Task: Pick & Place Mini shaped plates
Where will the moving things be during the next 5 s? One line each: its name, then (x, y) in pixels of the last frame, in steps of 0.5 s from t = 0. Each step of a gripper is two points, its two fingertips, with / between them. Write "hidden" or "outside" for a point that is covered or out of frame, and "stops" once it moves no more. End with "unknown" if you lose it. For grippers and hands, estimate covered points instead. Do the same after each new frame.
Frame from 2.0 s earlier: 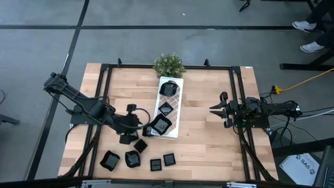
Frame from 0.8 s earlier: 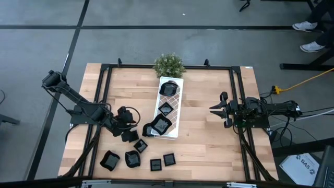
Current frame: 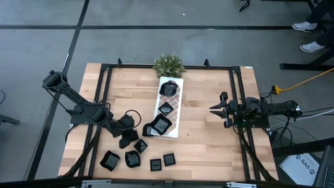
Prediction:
rounded black mini plate: (133, 159) (133, 159) (133, 159) (133, 159) (133, 159) (133, 159) (133, 159) (135, 159) (138, 158) (141, 150) (146, 138)
robot's left gripper: (137, 135)/(137, 138) (137, 149)/(137, 152) (136, 153)/(136, 155) (137, 151)/(136, 154) (137, 150)/(137, 153) (136, 150)/(135, 152) (136, 151)/(135, 153) (136, 152)/(136, 152) (138, 149)/(138, 149) (140, 142)/(140, 142) (144, 130)/(144, 130)

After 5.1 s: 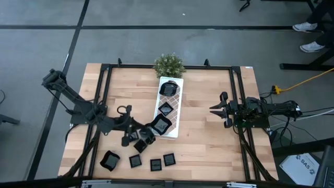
rounded black mini plate: (147, 135) (153, 122) (156, 110) (158, 95) (161, 87) (167, 85) (169, 86) stops
robot's left gripper: (145, 127)/(145, 127) (150, 114)/(150, 114) (152, 103)/(152, 103) (153, 89)/(153, 89) (156, 82)/(156, 82) (163, 79)/(163, 80) (164, 80)/(164, 80) (164, 82)/(164, 82) (163, 81)/(164, 83) (165, 86)/(166, 89) (161, 107)/(161, 110)

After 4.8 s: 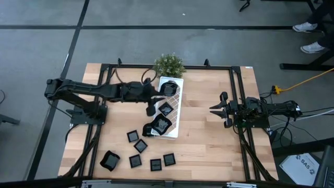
square black mini plate: (133, 136) hidden hidden hidden hidden hidden hidden hidden (135, 130) (135, 122) (137, 111)
robot's left gripper: (165, 96)/(165, 99) (152, 128)/(152, 131) (142, 143)/(141, 145) (136, 143)/(135, 146) (133, 144)/(133, 146) (131, 142)/(132, 144) (132, 142)/(132, 144) (132, 141)/(132, 142) (132, 138)/(132, 138) (135, 127)/(135, 127) (137, 116)/(137, 116)

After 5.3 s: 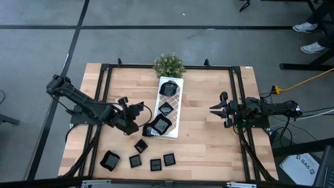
square black mini plate: (139, 107) (144, 101) (146, 99) (148, 100) (153, 100) (160, 100) (166, 105) stops
robot's left gripper: (138, 112)/(138, 112) (142, 106)/(142, 106) (142, 104)/(142, 104) (144, 105)/(144, 105) (149, 104)/(149, 104) (157, 104)/(157, 104) (161, 109)/(161, 109) stops

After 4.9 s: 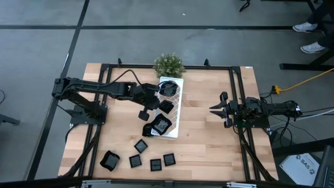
robot's left gripper: (161, 107)/(161, 107) (161, 105)/(161, 105) (161, 104)/(160, 106) (163, 103)/(162, 106) (163, 105)/(162, 109) (160, 103)/(159, 107) (146, 108)/(146, 112) (142, 125)/(141, 129) (140, 132)/(139, 136) (141, 130)/(140, 134) (142, 131)/(142, 135)

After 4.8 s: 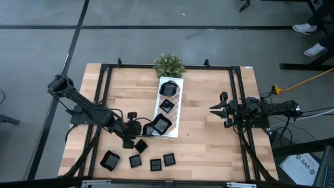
rounded black mini plate: (149, 130) (149, 130) (149, 130) (149, 130) (149, 130) (149, 130) (149, 130) (149, 130) (149, 130) (147, 128) (144, 124)
robot's left gripper: (141, 130)/(141, 134) (145, 133)/(144, 137) (145, 133)/(144, 137) (147, 135)/(147, 139) (147, 136)/(146, 140) (148, 136)/(147, 139) (148, 135)/(147, 139) (148, 135)/(147, 138) (148, 137)/(148, 137) (146, 136)/(146, 136) (142, 133)/(142, 133)

